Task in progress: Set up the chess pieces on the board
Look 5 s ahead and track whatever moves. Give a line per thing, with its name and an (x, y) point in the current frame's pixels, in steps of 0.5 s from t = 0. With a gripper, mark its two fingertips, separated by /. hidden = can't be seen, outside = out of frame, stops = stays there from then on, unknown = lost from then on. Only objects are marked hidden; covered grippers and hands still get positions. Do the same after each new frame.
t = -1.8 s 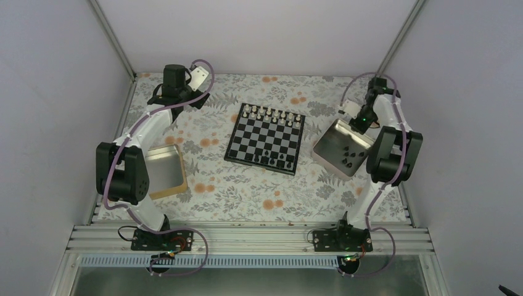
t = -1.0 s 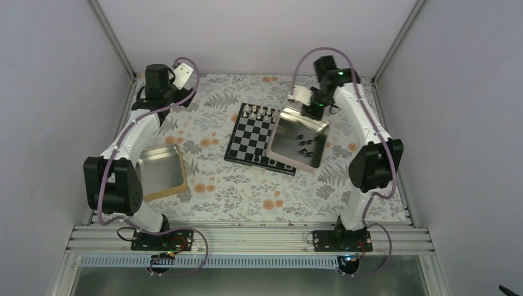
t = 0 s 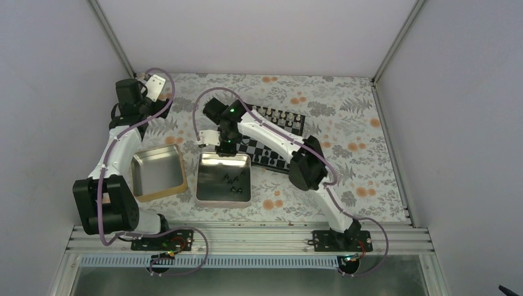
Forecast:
robot's right gripper: (221, 156)/(221, 155) (220, 160)/(220, 159) (220, 160)/(220, 158) (219, 162)/(219, 159) (226, 159)/(226, 151) (238, 177)/(237, 171) (243, 178)/(242, 173) (243, 179)/(243, 176) (238, 174)/(238, 172) (232, 139)/(232, 138) (236, 142)/(236, 140)

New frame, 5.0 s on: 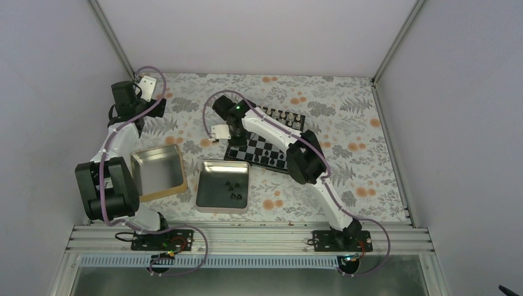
robot's right gripper: (237, 142)/(237, 141) (235, 143)/(234, 142) (235, 146)/(235, 145) (235, 147)/(234, 143) (235, 146)/(234, 141) (225, 177)/(224, 170) (228, 182)/(227, 176) (228, 184)/(227, 178) (228, 183)/(228, 180) (230, 177)/(230, 176) (245, 134)/(245, 133)

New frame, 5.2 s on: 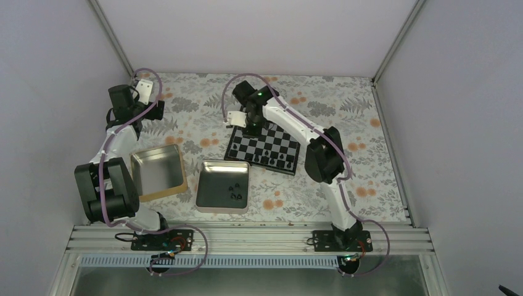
robot's right gripper: (248, 135)/(248, 134) (245, 143)/(246, 141) (246, 146)/(246, 144) (244, 148)/(244, 146) (244, 149)/(245, 142) (231, 165)/(230, 157) (240, 188)/(239, 181) (239, 187)/(238, 179) (237, 186)/(236, 182) (235, 177)/(235, 175) (253, 135)/(253, 133)

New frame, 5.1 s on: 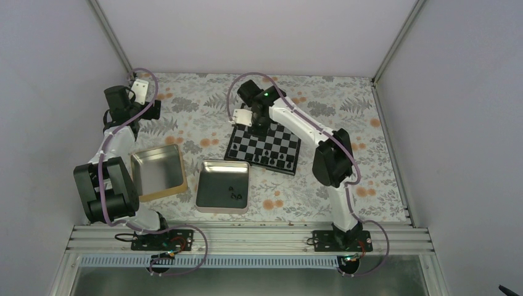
robot's right gripper: (255, 133)/(256, 131) (253, 146)/(254, 145) (251, 148)/(252, 146) (251, 149)/(251, 147) (251, 151)/(252, 144) (236, 153)/(236, 145) (233, 185)/(232, 177) (232, 188)/(231, 180) (231, 188)/(230, 183) (230, 187)/(230, 185) (243, 146)/(243, 144)

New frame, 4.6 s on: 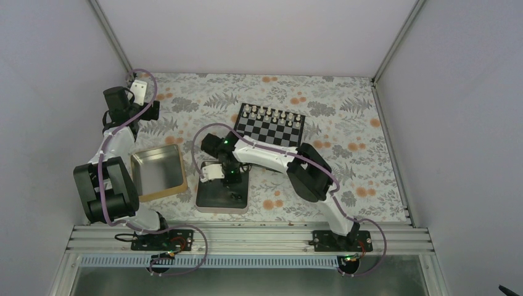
black chess piece: (231, 186) hidden hidden hidden hidden hidden (259, 150) hidden hidden hidden hidden
robot's right gripper: (230, 185)/(229, 183) (249, 140)/(249, 138) (263, 142)/(263, 140) (260, 148)/(261, 146) (259, 150)/(260, 148) (260, 154)/(261, 148) (258, 141)/(259, 133) (231, 170)/(231, 162) (235, 193)/(234, 185) (233, 201)/(232, 193) (233, 199)/(232, 191)

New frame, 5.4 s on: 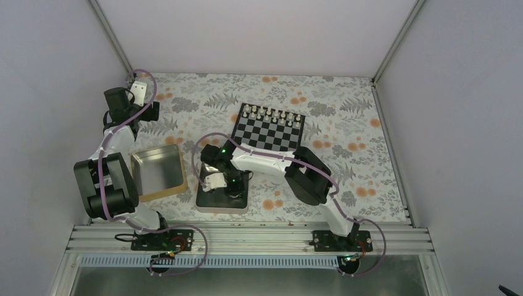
black chess piece: (234, 195) (235, 193) hidden hidden hidden hidden (241, 155) (241, 155) (240, 155) hidden hidden
robot's right gripper: (235, 196)/(234, 188) (235, 193)/(235, 189) (233, 169)/(233, 166) (246, 140)/(246, 137) (244, 150)/(244, 147) (241, 156)/(241, 153) (243, 156)/(243, 153) (243, 154)/(243, 152) (242, 155)/(242, 150) (241, 148)/(241, 142) (240, 187)/(239, 179)

